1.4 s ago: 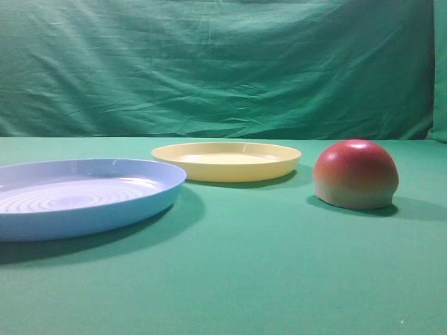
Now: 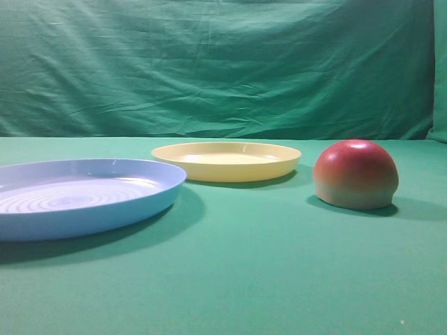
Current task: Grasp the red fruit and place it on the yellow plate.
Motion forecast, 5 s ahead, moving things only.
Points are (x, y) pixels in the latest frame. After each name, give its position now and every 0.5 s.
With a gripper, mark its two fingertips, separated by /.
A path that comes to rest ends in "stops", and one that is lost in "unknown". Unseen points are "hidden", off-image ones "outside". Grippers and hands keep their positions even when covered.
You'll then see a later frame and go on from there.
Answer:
red fruit: (355, 174) (355, 174) (355, 174) (355, 174) (355, 174) (355, 174) (355, 174) (327, 148) (280, 104) (233, 67) (219, 139)
black robot gripper: outside outside outside outside (370, 30)/(383, 35) (341, 56)/(379, 62) (322, 119)/(385, 121) (299, 133)/(358, 130) (259, 105)/(302, 99) (221, 82)/(249, 74) (200, 111)/(255, 105)

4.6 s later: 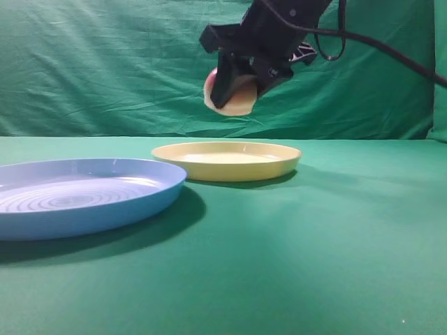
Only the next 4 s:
red fruit: (230, 91) (221, 140) (229, 144) stops
black robot gripper: (217, 105)/(249, 98) (200, 111)/(255, 105) outside outside outside outside outside outside outside

